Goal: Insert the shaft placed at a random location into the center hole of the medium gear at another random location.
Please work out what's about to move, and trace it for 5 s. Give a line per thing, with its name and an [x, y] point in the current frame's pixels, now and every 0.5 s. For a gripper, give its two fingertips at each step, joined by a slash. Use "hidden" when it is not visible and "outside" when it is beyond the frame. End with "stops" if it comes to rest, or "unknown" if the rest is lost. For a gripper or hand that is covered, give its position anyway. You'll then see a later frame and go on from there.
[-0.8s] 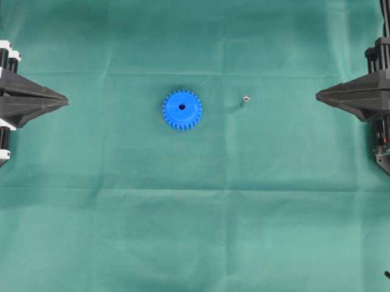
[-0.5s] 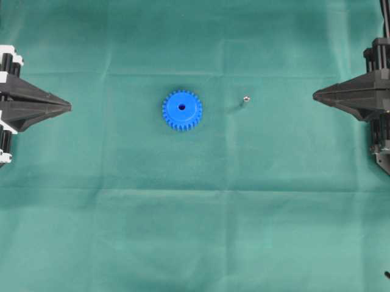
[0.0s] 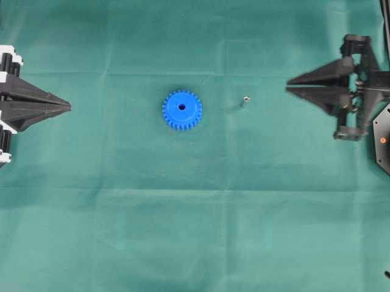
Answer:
small metal shaft: [246, 101] [246, 101] [246, 101] [246, 101] [245, 96] [247, 88] [248, 86] [226, 93] [188, 95] [181, 96] [181, 99]
robot's right gripper: [280, 91]/[282, 74] [251, 108]/[256, 74] [239, 111]/[245, 81] [239, 105]/[243, 89] [240, 99]/[241, 94] [242, 86]/[244, 80] [243, 84]/[244, 78] [226, 89]/[227, 83] [177, 94]/[178, 88] [172, 95]/[173, 89] [173, 100]/[174, 94]

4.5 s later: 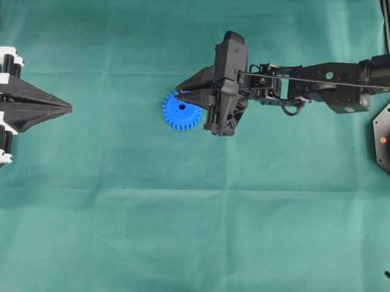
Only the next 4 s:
small metal shaft: [181, 96] [181, 99] [181, 103] [182, 106] stops
robot's right gripper: [172, 95]/[173, 89] [173, 100]/[174, 94] [174, 102]/[174, 96] [173, 105]/[174, 100] [173, 106]/[174, 101] [173, 106]/[174, 101] [171, 116]/[175, 89] [180, 105]/[184, 76] [209, 105]/[213, 75]

